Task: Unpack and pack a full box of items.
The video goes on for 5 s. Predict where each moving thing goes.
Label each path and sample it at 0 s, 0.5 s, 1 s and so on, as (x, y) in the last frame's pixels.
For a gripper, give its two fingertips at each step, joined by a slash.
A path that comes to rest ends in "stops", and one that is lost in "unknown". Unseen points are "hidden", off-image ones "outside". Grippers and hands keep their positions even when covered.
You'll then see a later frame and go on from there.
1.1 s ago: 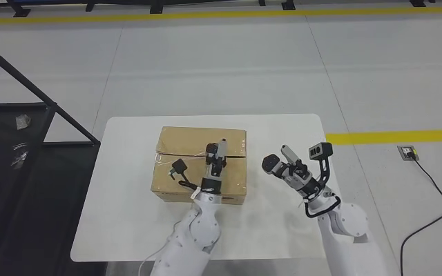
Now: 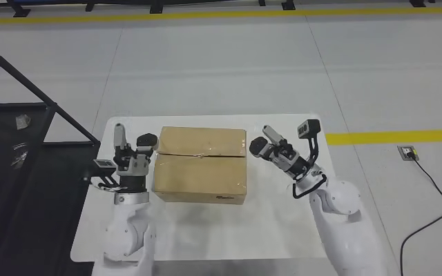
robot's left gripper: (150, 136)/(116, 127) (115, 164)/(89, 149) (141, 164)/(122, 148) (152, 169)/(134, 153) (159, 172)/(141, 156) (155, 172)/(136, 156) (155, 171)/(137, 155) (156, 171)/(139, 154) (153, 169)/(135, 153) (137, 167)/(114, 152) (137, 167)/(114, 152)
robot's right gripper: (267, 127)/(252, 143) (224, 111)/(224, 136) (212, 130)/(222, 151) (204, 133)/(211, 155) (179, 137)/(191, 158) (162, 142)/(176, 163) (179, 140)/(191, 159) (204, 135)/(215, 153) (225, 138)/(236, 157) (266, 124)/(257, 142) (266, 124)/(257, 142)

